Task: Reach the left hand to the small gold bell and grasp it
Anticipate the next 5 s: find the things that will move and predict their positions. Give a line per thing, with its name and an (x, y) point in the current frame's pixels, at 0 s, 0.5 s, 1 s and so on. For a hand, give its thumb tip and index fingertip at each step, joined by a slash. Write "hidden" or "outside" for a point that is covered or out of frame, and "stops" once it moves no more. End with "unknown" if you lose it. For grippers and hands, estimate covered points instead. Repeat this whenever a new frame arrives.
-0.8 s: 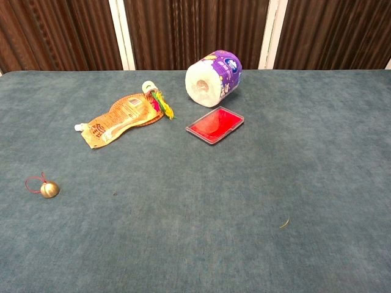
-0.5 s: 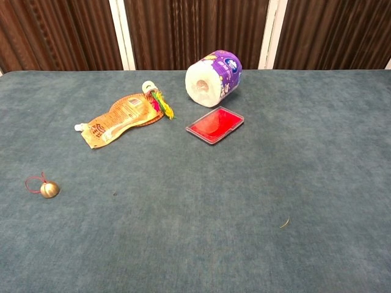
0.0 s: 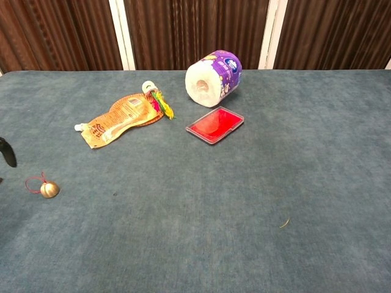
left robot hand: (1, 179)/(14, 166) (28, 181)/(36, 173) (39, 183)/(46, 175) (43, 184)/(47, 179) (45, 185)/(46, 180) (46, 185)/(46, 180) (45, 179)/(44, 175) (44, 180)/(43, 176) (43, 180)/(42, 176) (43, 182)/(43, 178) (45, 187)/(51, 176)

